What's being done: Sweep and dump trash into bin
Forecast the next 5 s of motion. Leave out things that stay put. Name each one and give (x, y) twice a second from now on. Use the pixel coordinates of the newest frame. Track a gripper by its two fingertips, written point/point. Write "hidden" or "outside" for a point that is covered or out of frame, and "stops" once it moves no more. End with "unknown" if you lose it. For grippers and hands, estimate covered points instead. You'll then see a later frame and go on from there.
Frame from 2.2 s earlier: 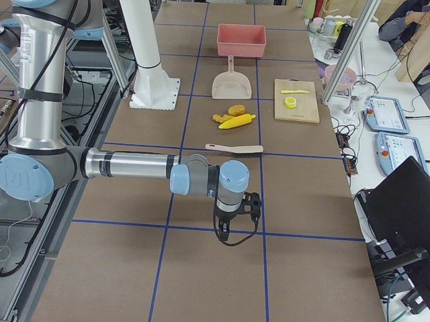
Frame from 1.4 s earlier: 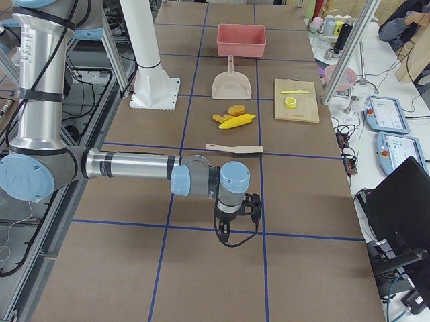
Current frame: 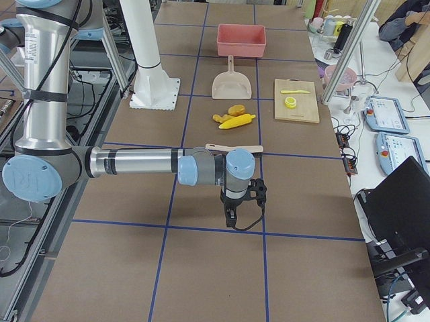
robot's left gripper: outside outside outside outside (258, 2)/(248, 6) (254, 19)/(243, 22) (249, 35)/(235, 37) (240, 50)/(226, 51) (236, 62)/(222, 62) (238, 64)/(224, 65) (239, 65)/(225, 66)
robot's right gripper: (227, 198)/(229, 220) (231, 172)/(233, 190) (226, 143)/(226, 159) (223, 135)/(223, 151) (218, 133)/(218, 147) (214, 136)/(214, 150) (215, 141)/(215, 153) (214, 146)/(214, 154) (214, 148)/(214, 154) (214, 149)/(214, 153) (220, 146)/(220, 151)

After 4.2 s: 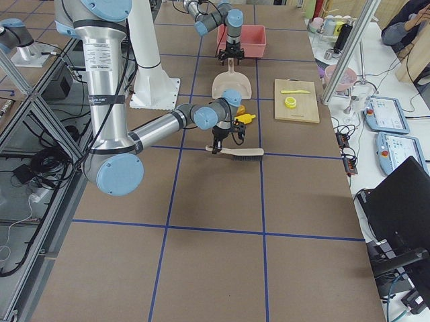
beige hand brush: (236, 152) (241, 149) (246, 146) (250, 143) (252, 141) (252, 137) (249, 133) (246, 128) (242, 124) (238, 121) (231, 123)
beige dustpan: (231, 82) (231, 82) (231, 82) (232, 82) (233, 79) (234, 79) (234, 83) (234, 87) (235, 90) stops
robot's left gripper: (237, 64)/(223, 64) (239, 64)/(225, 65) (239, 65)/(225, 66) (237, 66)/(227, 67) (234, 66)/(229, 66) (235, 61)/(230, 62) (236, 69)/(231, 69) (235, 72)/(230, 72) stops
robot's right gripper: (214, 149)/(214, 154) (216, 147)/(216, 152) (224, 145)/(224, 149) (225, 144)/(226, 149) (227, 141)/(228, 146) (229, 131)/(229, 136) (227, 121)/(227, 126) (218, 120)/(219, 125) (218, 126)/(218, 132) (218, 121)/(218, 126) (210, 116)/(210, 121)

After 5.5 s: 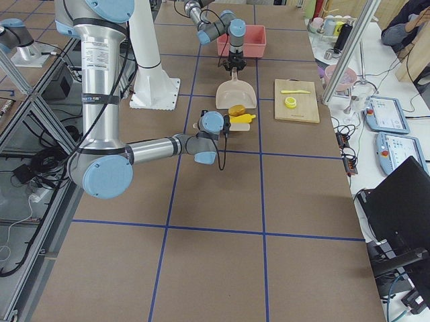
beige hand brush: (223, 127) (218, 129) (210, 127) (209, 126) (213, 125) (218, 124) (229, 127) (233, 118) (232, 111) (230, 105) (229, 98)
yellow corn cob: (236, 121) (236, 121) (236, 121) (237, 120) (238, 119) (239, 117) (239, 117) (239, 113) (238, 107) (238, 100) (237, 94)
brown toy potato: (236, 110) (236, 110) (236, 110) (237, 109) (239, 107) (240, 106) (240, 106) (240, 105) (239, 100) (238, 94) (237, 88)
robot's right gripper: (202, 123)/(202, 128) (192, 126)/(192, 131) (187, 124)/(187, 129) (187, 121)/(187, 126) (190, 119)/(190, 124) (197, 121)/(197, 126) (208, 122)/(207, 127) (213, 113)/(213, 118) (209, 110)/(208, 114) (207, 101)/(207, 106) (208, 93)/(208, 98)

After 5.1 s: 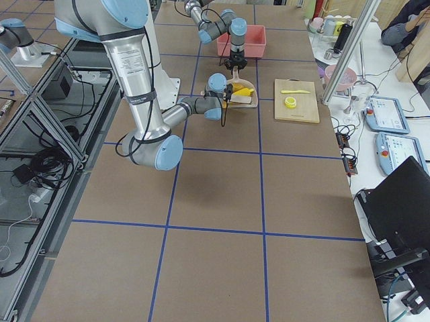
beige hand brush: (228, 97) (230, 100) (232, 103) (226, 104) (213, 102) (201, 101) (198, 101) (195, 102) (195, 102) (198, 101) (201, 100)
beige dustpan: (237, 90) (237, 89) (237, 89) (237, 88) (235, 88) (234, 87) (231, 88) (228, 88) (226, 88) (224, 88) (222, 88)
yellow corn cob: (236, 93) (237, 94) (237, 94) (236, 94) (235, 94) (233, 93) (230, 94) (226, 94) (224, 94) (222, 94) (220, 94)
brown toy potato: (236, 87) (237, 87) (237, 86) (237, 85) (235, 85) (234, 84) (232, 84) (229, 85) (226, 85) stops
robot's left gripper: (237, 73)/(232, 73) (237, 73)/(232, 73) (237, 73)/(232, 73) (237, 70)/(232, 70) (237, 70)/(232, 70) (236, 69)/(231, 69) (233, 71)/(228, 71) (231, 71)/(226, 71) (230, 71)/(224, 71) stops
robot's right gripper: (208, 93)/(208, 97) (210, 89)/(209, 94) (215, 91)/(214, 96) (204, 91)/(202, 96) (195, 86)/(192, 90) (182, 83)/(179, 87) (176, 86)/(173, 90) (174, 87)/(171, 90) (175, 89)/(173, 92) (179, 89)/(176, 92) (181, 88)/(179, 92)

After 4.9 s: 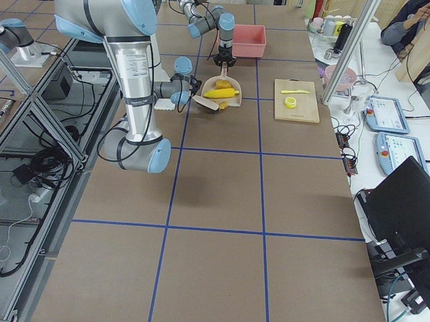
beige hand brush: (201, 101) (202, 99) (204, 97) (206, 96) (208, 97) (210, 96) (212, 96) (216, 100) (225, 121) (231, 142) (229, 157)
toy ginger root: (219, 105) (223, 104) (228, 102) (231, 101) (232, 101) (232, 100) (231, 100) (231, 100) (233, 100) (234, 100) (236, 95)
robot's right gripper: (181, 89)/(179, 92) (182, 87)/(180, 91) (183, 86)/(181, 90) (185, 85)/(183, 90) (187, 86)/(185, 90) (188, 86)/(186, 90) (189, 87)/(187, 91) (202, 92)/(201, 96) (210, 110)/(210, 115) (207, 137)/(207, 141) (205, 155)/(205, 160)

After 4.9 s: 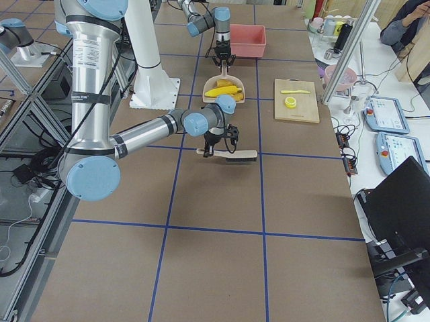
beige hand brush: (229, 155) (232, 167) (234, 178) (235, 177) stops
beige dustpan: (224, 86) (233, 75) (243, 63) (251, 49) (260, 35) (263, 24) (255, 17) (248, 11) (241, 12) (234, 12) (230, 13)
yellow corn cob: (222, 91) (232, 78) (241, 65) (250, 51) (259, 37) (261, 25) (254, 18) (247, 12) (240, 14) (234, 15) (230, 15)
brown toy potato: (224, 83) (231, 72) (239, 61) (246, 47) (254, 33) (256, 22) (248, 15) (241, 9) (234, 10) (227, 10) (224, 10)
toy ginger root: (234, 97) (243, 83) (252, 68) (260, 53) (269, 38) (271, 26) (264, 19) (256, 14) (249, 16) (242, 18) (239, 19)
robot's left gripper: (227, 72)/(221, 72) (230, 68)/(224, 68) (237, 54)/(231, 55) (246, 40)/(241, 42) (253, 23)/(248, 26) (253, 12)/(248, 15) (245, 6)/(241, 8) (232, 1)/(228, 3) (222, 1)/(218, 2) outside/(216, 1) outside
robot's right gripper: (205, 152)/(205, 156) (207, 169)/(207, 174) (208, 173)/(208, 178) (211, 171)/(211, 176) (212, 168)/(212, 177) (215, 161)/(215, 177) (231, 160)/(231, 178) (238, 191)/(241, 211) (230, 212)/(233, 235) stops

